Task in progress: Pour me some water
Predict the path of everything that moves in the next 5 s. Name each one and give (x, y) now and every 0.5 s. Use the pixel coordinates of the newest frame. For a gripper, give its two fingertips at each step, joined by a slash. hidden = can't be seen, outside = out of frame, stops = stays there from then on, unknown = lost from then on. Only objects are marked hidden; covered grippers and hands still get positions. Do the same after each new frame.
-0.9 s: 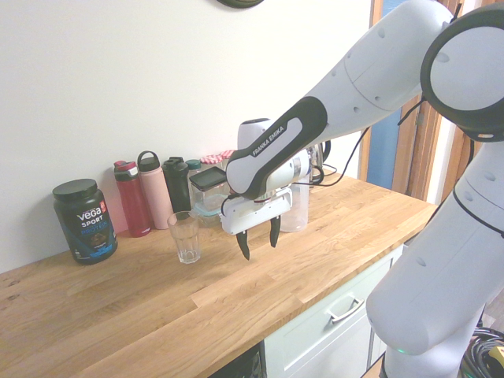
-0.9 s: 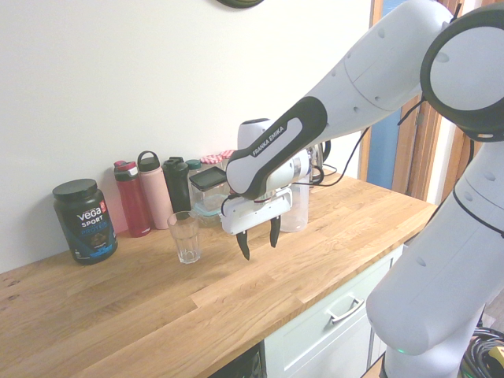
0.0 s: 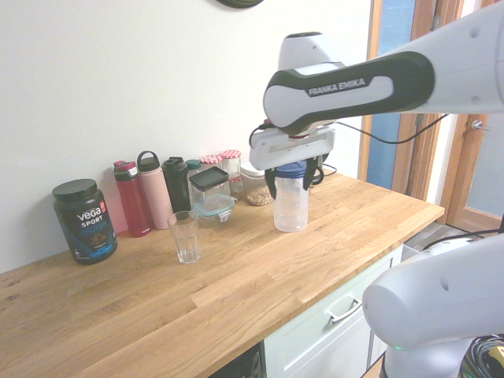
clear pitcher with blue lid: (291, 196) (291, 196) (291, 196) (291, 196) (290, 196) (283, 193) (276, 182) (241, 166) (236, 180) (231, 194) (223, 196)
robot gripper: (274, 198)/(306, 190) (300, 191)/(328, 184) (291, 193)/(317, 187) (289, 196)/(310, 189) (291, 197)/(305, 192) (291, 197)/(295, 194) (287, 184)/(291, 181) (258, 162)/(263, 159) (249, 171)/(253, 168) (240, 180)/(243, 178) (229, 183)/(232, 180)

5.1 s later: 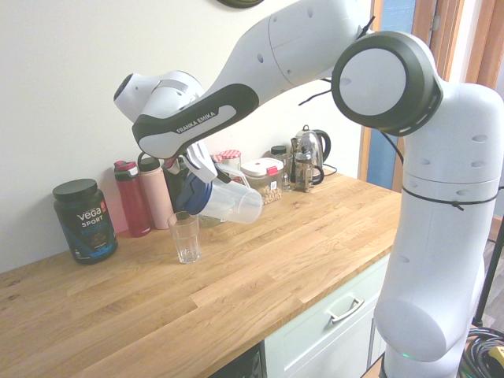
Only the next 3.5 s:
clear pitcher with blue lid: (222, 196) (222, 196) (230, 178) (259, 175) (286, 184) (289, 187) (294, 196) (294, 197)
robot gripper: (228, 183)/(231, 180) (227, 183)/(230, 180) (241, 166)/(245, 163) (272, 166)/(277, 164) (300, 181)/(306, 179) (298, 191)/(303, 188) (302, 199)/(308, 196) (302, 199)/(313, 193)

